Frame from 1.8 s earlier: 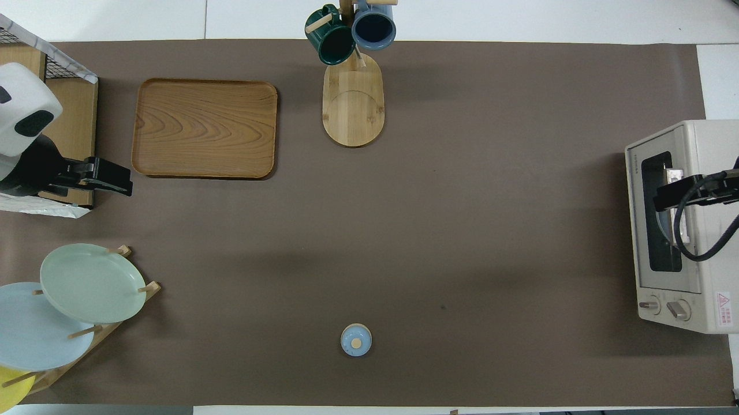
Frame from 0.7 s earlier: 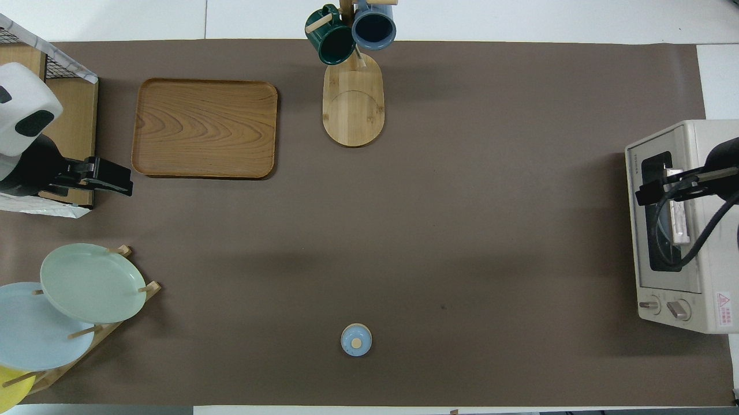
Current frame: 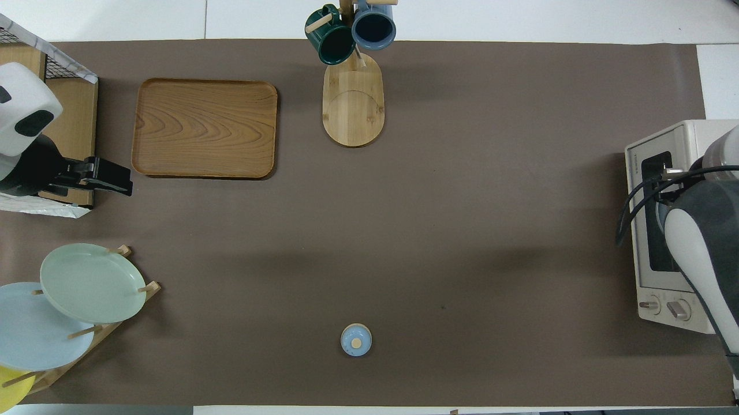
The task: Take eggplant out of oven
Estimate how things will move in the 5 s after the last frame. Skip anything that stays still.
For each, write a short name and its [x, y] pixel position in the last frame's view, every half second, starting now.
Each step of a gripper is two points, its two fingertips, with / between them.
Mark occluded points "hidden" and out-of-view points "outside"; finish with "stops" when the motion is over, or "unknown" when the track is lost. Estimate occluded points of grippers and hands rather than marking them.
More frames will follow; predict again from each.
oven door with glass window: [662, 211] [662, 211] [662, 211] [655, 211] [630, 212] [608, 215] [598, 217] stops
robot's right gripper: [678, 202]/[677, 202] [673, 199]/[672, 199] [677, 204]/[676, 204] [654, 206]/[654, 206] [615, 208]/[615, 208] [564, 212]/[564, 212] [548, 212]/[548, 212] [562, 200]/[547, 203] [618, 202]/[587, 209] [620, 213]/[596, 217] [603, 219]/[602, 219]

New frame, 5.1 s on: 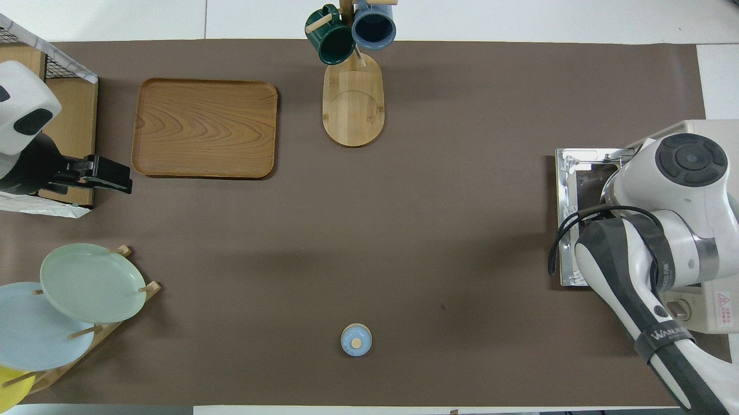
purple eggplant: hidden [538, 182] [453, 206] [388, 221] [380, 218] hidden [357, 214] [359, 216] [359, 216] [359, 216] hidden
light blue plate: hidden [531, 188] [442, 208] [372, 220] [361, 216] stops
oven door with glass window: [598, 217] [598, 217] [598, 217] [598, 217] [598, 217] [598, 217] [598, 217] [598, 217] [600, 216] [645, 211] [659, 211]
robot's left gripper: [124, 185]/[63, 186] [124, 185]/[63, 186] [124, 181]/[64, 182] [128, 182]/[67, 182] [128, 181]/[68, 181] [137, 178]/[77, 178] [248, 189]/[193, 187] [353, 212]/[308, 204] [380, 230]/[341, 217] stops
robot's right gripper: [601, 219]/[600, 219] [491, 207]/[490, 207] [367, 214]/[367, 215] [335, 226]/[334, 226] [325, 213]/[312, 214] [397, 187]/[392, 188] [518, 213]/[518, 213] [552, 227]/[551, 227] [556, 225]/[555, 225] [624, 205]/[624, 206] [672, 206]/[671, 206]

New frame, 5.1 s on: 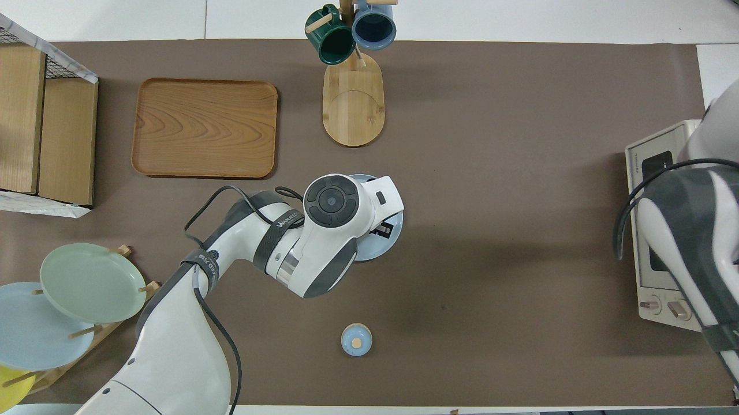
purple eggplant: hidden [335, 195] [244, 139] [203, 121] stops
robot's left gripper: [373, 225]/[347, 216] [356, 204]/[343, 201] [252, 143]/[238, 145] [211, 119]/[199, 122] [207, 117]/[195, 120] [209, 120]/[185, 122] [170, 111]/[120, 115] [129, 154]/[69, 158] [145, 191]/[84, 194] [141, 187]/[79, 190] [141, 184]/[79, 188]
robot's right gripper: [673, 211]/[672, 212] [697, 196]/[661, 205] [706, 198]/[646, 210] [724, 202]/[663, 211] [733, 203]/[669, 207] outside/[679, 206] stops

